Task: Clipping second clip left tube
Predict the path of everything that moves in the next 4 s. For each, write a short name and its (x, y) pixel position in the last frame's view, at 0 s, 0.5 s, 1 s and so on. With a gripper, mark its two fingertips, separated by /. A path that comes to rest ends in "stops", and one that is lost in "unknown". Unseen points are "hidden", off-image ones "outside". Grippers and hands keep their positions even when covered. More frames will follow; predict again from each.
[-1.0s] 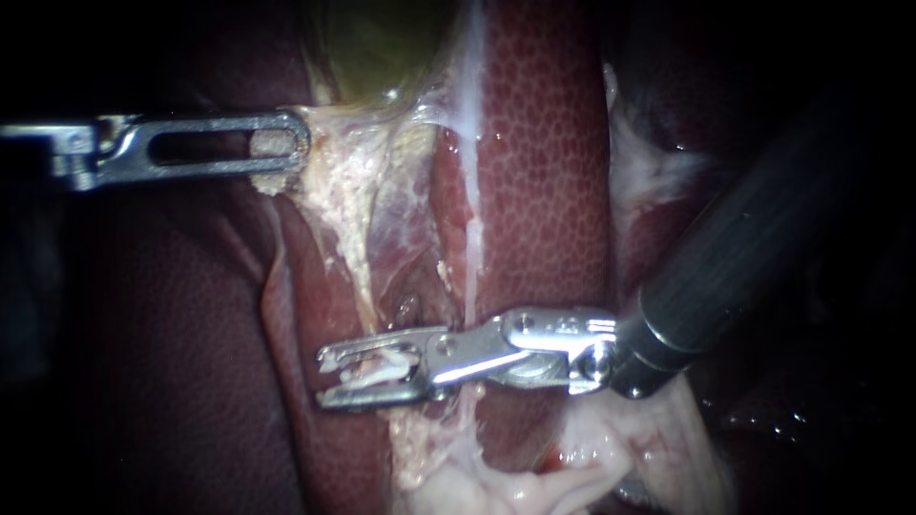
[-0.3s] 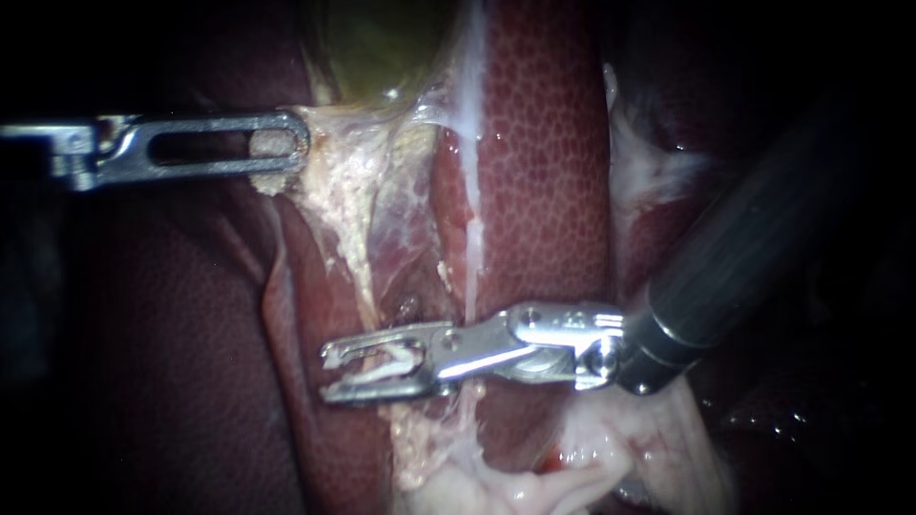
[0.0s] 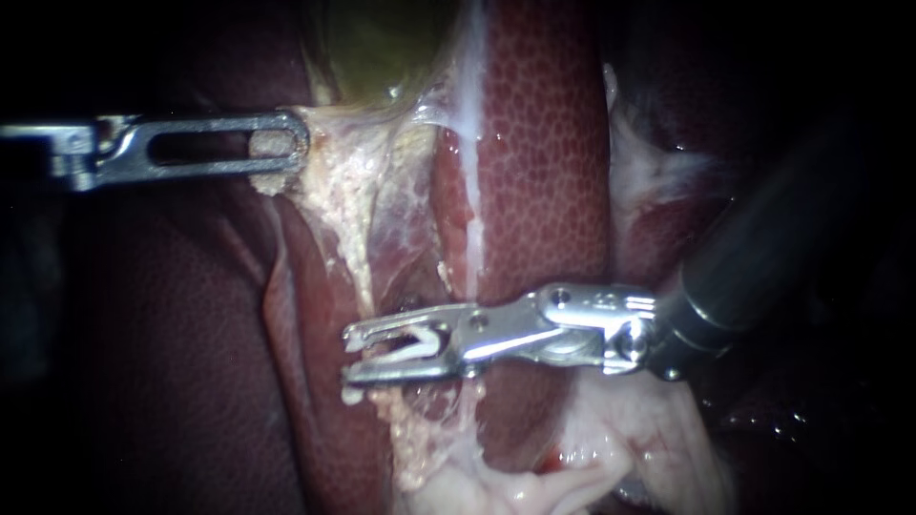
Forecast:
white surgical clip: (392, 353) (424, 340) (419, 340) (402, 352) (384, 363) (366, 380) (356, 386) stops
right gripper: (343, 333)/(343, 379) (398, 300)/(401, 366) (392, 299)/(392, 372) (376, 309)/(369, 389) (359, 323)/(348, 406) (321, 355)/(325, 429) (308, 368)/(311, 421) (301, 378)/(302, 396) (303, 373)/(305, 391)

